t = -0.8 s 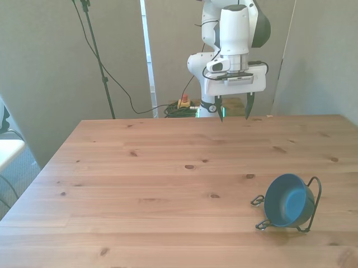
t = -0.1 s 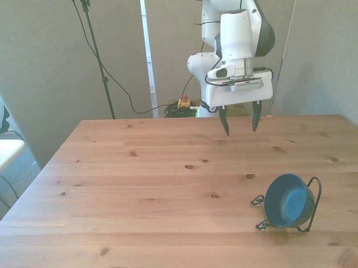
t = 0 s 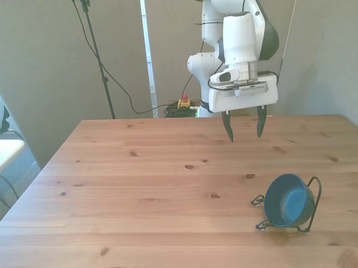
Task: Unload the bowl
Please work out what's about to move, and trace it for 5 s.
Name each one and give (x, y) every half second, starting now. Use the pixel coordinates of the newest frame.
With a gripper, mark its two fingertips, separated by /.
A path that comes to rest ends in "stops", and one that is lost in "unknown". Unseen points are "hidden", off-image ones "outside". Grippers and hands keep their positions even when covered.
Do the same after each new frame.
blue bowl: (289, 201) (289, 201) (289, 201) (289, 201) (289, 201) (289, 201) (289, 201) (289, 201) (291, 199) (293, 195) (279, 170)
gripper: (233, 139)/(258, 135) (259, 165)/(287, 158) (269, 170)/(297, 163) (282, 184)/(307, 170) (280, 189)/(303, 173) (283, 190)/(305, 172) (290, 189)/(304, 177) (299, 190)/(304, 186) (303, 186)/(303, 186) (307, 180)/(307, 180) (294, 157)/(294, 157)

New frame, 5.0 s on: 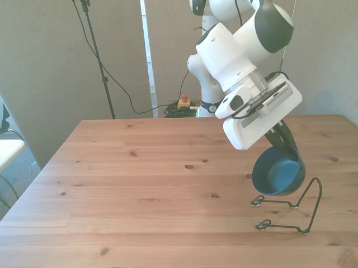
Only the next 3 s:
blue bowl: (279, 170) (241, 147) (216, 140) (211, 141) (215, 143) stops
gripper: (294, 157)/(294, 157) (259, 137)/(259, 137) (228, 138)/(228, 138) (226, 141)/(226, 141) (231, 144)/(231, 144) (228, 144)/(234, 144) (224, 135)/(240, 134)

